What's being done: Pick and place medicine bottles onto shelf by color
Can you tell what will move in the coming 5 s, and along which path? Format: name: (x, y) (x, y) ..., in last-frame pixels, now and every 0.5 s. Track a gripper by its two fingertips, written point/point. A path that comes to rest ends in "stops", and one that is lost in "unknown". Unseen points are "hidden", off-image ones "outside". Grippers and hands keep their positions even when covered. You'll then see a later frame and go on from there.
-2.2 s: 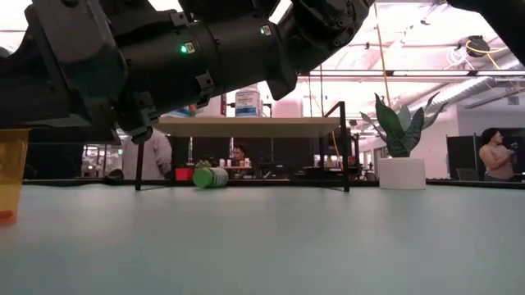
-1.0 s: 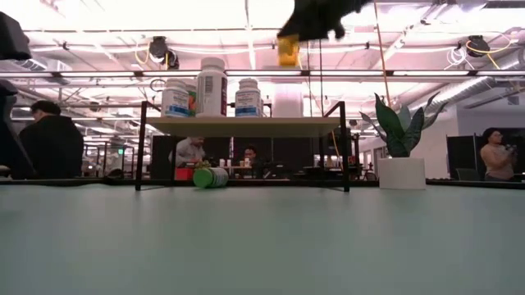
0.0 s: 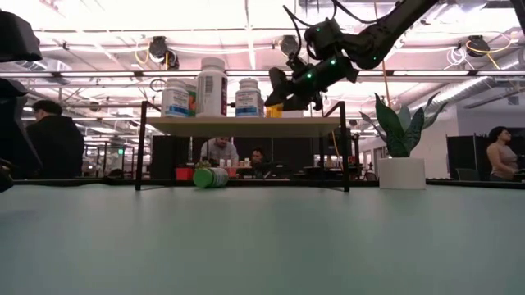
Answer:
robot's left gripper: (41, 170)/(9, 190) (40, 170)/(9, 190) (110, 131)/(114, 130) (161, 155)/(187, 149) (180, 172)/(203, 172) (196, 186)/(221, 187) (192, 189)/(215, 191) (187, 186)/(209, 188) (201, 185)/(223, 186) (196, 184)/(217, 185) (197, 184)/(217, 184)
robot's right gripper: (266, 105)/(277, 110) (263, 96)/(277, 101) (266, 30)/(278, 41) outside outside (290, 9)/(300, 8) (310, 1)/outside outside outside outside outside

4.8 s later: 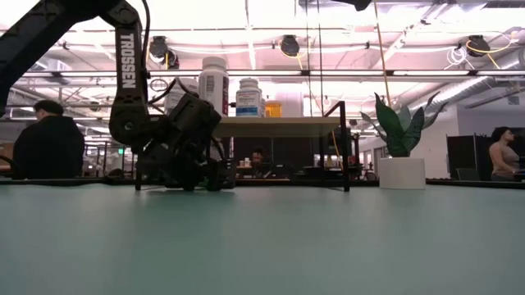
robot's left gripper: (197, 183)/(218, 185) (198, 183)/(216, 183) (200, 177)/(218, 177) (202, 176)/(212, 176) (209, 178)/(219, 177) (222, 167)/(234, 167) (234, 172)/(242, 171) (212, 67)/(213, 66) (170, 31)/(171, 31) (184, 74)/(184, 74) (200, 110)/(200, 110)
robot's right gripper: outside (331, 9)/outside (333, 10)/outside (334, 10)/outside (334, 10)/outside (333, 13)/(344, 1) (333, 21)/(343, 10) (333, 21)/(343, 11) (334, 25)/(343, 15) stops

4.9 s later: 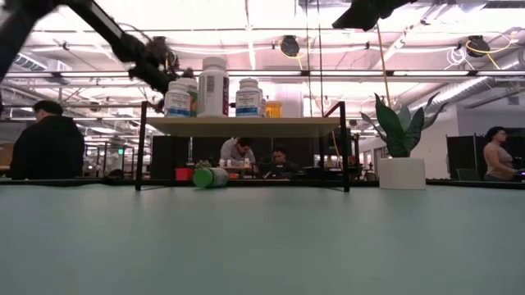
green-capped medicine bottle: (211, 178) (211, 178) (211, 178) (211, 178) (211, 178) (214, 178) (229, 178) (247, 179) (263, 179) (282, 179) (302, 179)
robot's left gripper: (195, 103)/(195, 103) (216, 124)/(216, 124) (223, 137)/(223, 137) (233, 163)/(233, 163) (222, 176)/(222, 176) (222, 170)/(222, 170) (221, 172)/(221, 172) (205, 149)/(205, 149) (193, 56)/(193, 56) (173, 57)/(173, 57) (147, 132)/(147, 132)
robot's right gripper: (333, 24)/(344, 16) (334, 28)/(344, 19) (334, 29)/(344, 21) (333, 24)/(342, 17) (333, 24)/(342, 16) (333, 24)/(342, 16) (333, 24)/(343, 16) (332, 19)/(343, 11) (333, 17)/(343, 10) (342, 11)/(352, 4) (343, 17)/(353, 12)

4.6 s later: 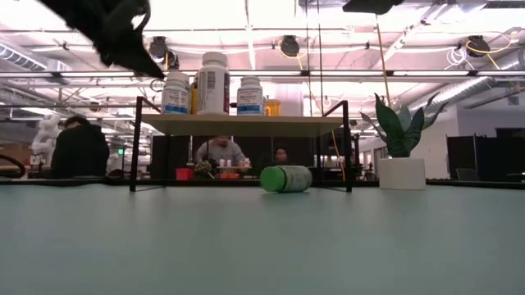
green-capped medicine bottle: (286, 179) (306, 179) (325, 179) (329, 179) (330, 179) (331, 179) (334, 179) (327, 142) (308, 80) (291, 44) (288, 45)
robot's left gripper: (169, 72)/(169, 72) (142, 139)/(142, 139) (149, 145)/(149, 146) (176, 117)/(176, 117) (186, 88)/(185, 87) (186, 90)/(186, 87) (187, 90)/(188, 87) (195, 83)/(197, 78) (229, 105)/(230, 106) (270, 99)/(277, 98) (298, 84)/(311, 77)
robot's right gripper: (344, 8)/(354, 1) (342, 19)/(352, 14) (343, 23)/(353, 18) (344, 59)/(336, 62) (328, 137)/(311, 130) (338, 160)/(316, 153) (337, 203)/(314, 191) (330, 179)/(316, 174) (289, 77)/(275, 90) (276, 26)/(267, 36) (271, 30)/(266, 40)

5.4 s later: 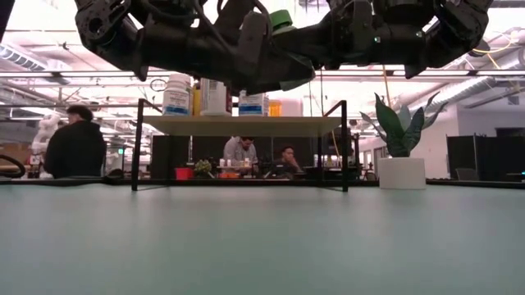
green-capped medicine bottle: (289, 50) (287, 73) (287, 79) (286, 85) (289, 88) (292, 90) (289, 97) stops
robot's left gripper: (299, 82)/(311, 74) (297, 101)/(305, 98) (297, 120)/(301, 116) (296, 121)/(300, 117) (280, 143)/(285, 147) (279, 143)/(285, 146) (280, 141)/(286, 144) (278, 136)/(285, 137) (255, 97)/(255, 94) (217, 55)/(217, 54) (164, 42)/(164, 42)
robot's right gripper: (270, 40)/(266, 48) (280, 52)/(273, 71) (283, 42)/(266, 67) (282, 48)/(270, 65) (284, 29)/(278, 39) (290, 61)/(295, 63) (282, 83)/(287, 88) (285, 75)/(293, 83) (320, 45)/(319, 57) (364, 22)/(361, 25) (381, 45)/(381, 45)

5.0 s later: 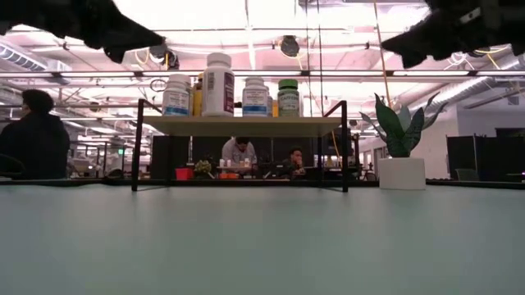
robot's left gripper: (164, 42)/(164, 42) (154, 58)/(153, 57) (147, 86)/(147, 86) (138, 87)/(137, 86) (133, 85)/(133, 84) (132, 76)/(132, 76) stops
robot's right gripper: (381, 45)/(381, 45) (402, 36)/(402, 36) (403, 47)/(403, 47) (410, 45)/(410, 45) (417, 56)/(417, 56) (413, 57)/(413, 57) (413, 61)/(413, 61) stops

